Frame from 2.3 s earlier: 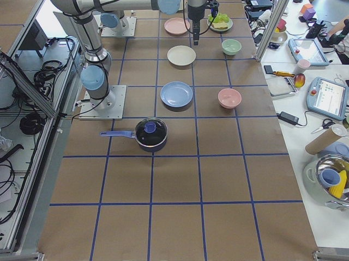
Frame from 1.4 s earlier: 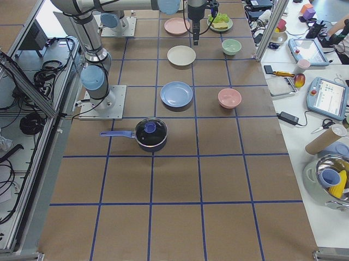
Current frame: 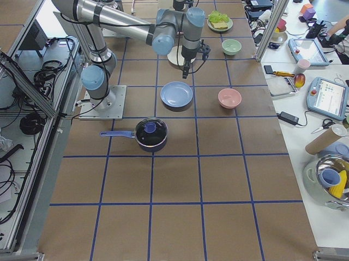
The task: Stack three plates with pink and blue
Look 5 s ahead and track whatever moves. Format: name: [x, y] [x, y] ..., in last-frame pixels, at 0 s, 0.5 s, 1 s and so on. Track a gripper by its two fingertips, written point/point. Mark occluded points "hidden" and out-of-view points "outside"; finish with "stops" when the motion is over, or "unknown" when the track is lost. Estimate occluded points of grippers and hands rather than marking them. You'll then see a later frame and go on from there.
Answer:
blue plate: [177, 94] [177, 94] [177, 94] [177, 94] [178, 94] [179, 92] [180, 90] [182, 88] [183, 87] stops
pink plate: [177, 26] [177, 26] [177, 26] [177, 26] [177, 25] [178, 25] [180, 25] [184, 22] [185, 25] [186, 30] [185, 37]
robot's left gripper: [176, 21]/[177, 27] [177, 25]/[177, 30] [179, 30]/[180, 34] [180, 33]/[180, 37] [179, 32]/[179, 36] [180, 33]/[180, 35] [180, 34]/[180, 34] [183, 31]/[183, 32] [187, 30]/[187, 30] [188, 37]/[188, 37] [186, 49]/[186, 49]
robot's right gripper: [186, 67]/[184, 78] [180, 88]/[178, 100] [176, 99]/[173, 110] [176, 101]/[174, 110] [175, 106]/[175, 106] [178, 102]/[178, 103] [180, 100]/[180, 101] [181, 99]/[181, 99] [182, 98]/[182, 99] stops

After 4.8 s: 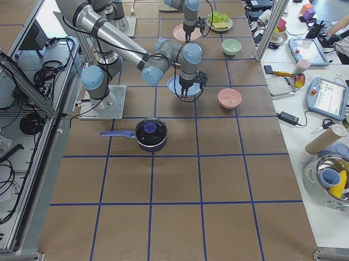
pink plate: [187, 32] [184, 41] [183, 44] [183, 46] [183, 48] [182, 50] [182, 53] stops
robot's left gripper: [187, 43]/[187, 43] [183, 53]/[183, 53] [182, 57]/[182, 58] [182, 59]/[182, 60] [181, 61]/[181, 62] stops

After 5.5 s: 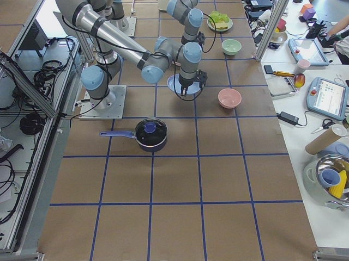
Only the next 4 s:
blue plate: [183, 84] [185, 76] [186, 68] [184, 62] [182, 55] stops
robot's left gripper: [183, 49]/[184, 59] [188, 33]/[189, 44] [195, 17]/[196, 27] [199, 7]/[200, 16] [200, 3]/[201, 11] outside/[200, 5] outside/[195, 0] outside outside
robot's right gripper: [183, 95]/[183, 96] [182, 90]/[182, 91] [183, 76]/[182, 76] [179, 62]/[179, 62] [177, 58]/[177, 59] [177, 58]/[176, 59] [187, 53]/[184, 60] [198, 49]/[196, 58] [195, 37]/[197, 48]

